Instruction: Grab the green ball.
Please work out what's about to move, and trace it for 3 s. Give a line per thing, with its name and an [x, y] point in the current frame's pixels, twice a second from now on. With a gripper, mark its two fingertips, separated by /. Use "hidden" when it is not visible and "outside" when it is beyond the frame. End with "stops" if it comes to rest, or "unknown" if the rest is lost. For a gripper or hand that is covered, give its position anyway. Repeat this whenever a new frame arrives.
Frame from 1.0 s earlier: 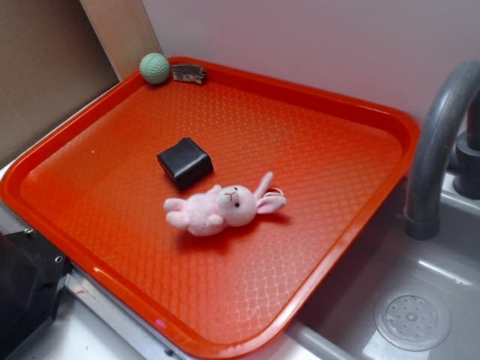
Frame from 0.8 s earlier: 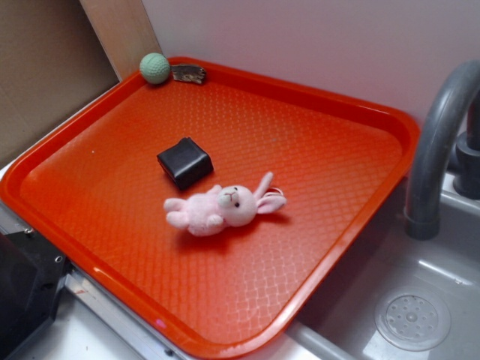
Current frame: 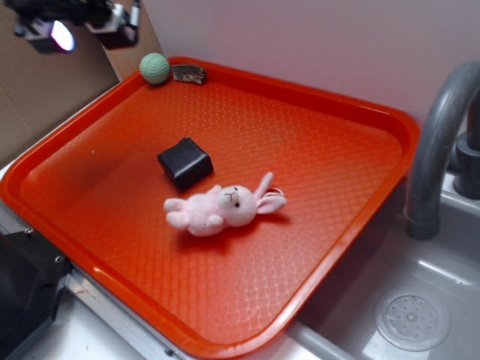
robot's right gripper: [65, 43]/[117, 39] [101, 56]/[147, 50] [101, 56]/[147, 49] [113, 53]/[157, 48] [116, 56]/[160, 53] [125, 66]/[159, 64] [148, 76]/[169, 76]

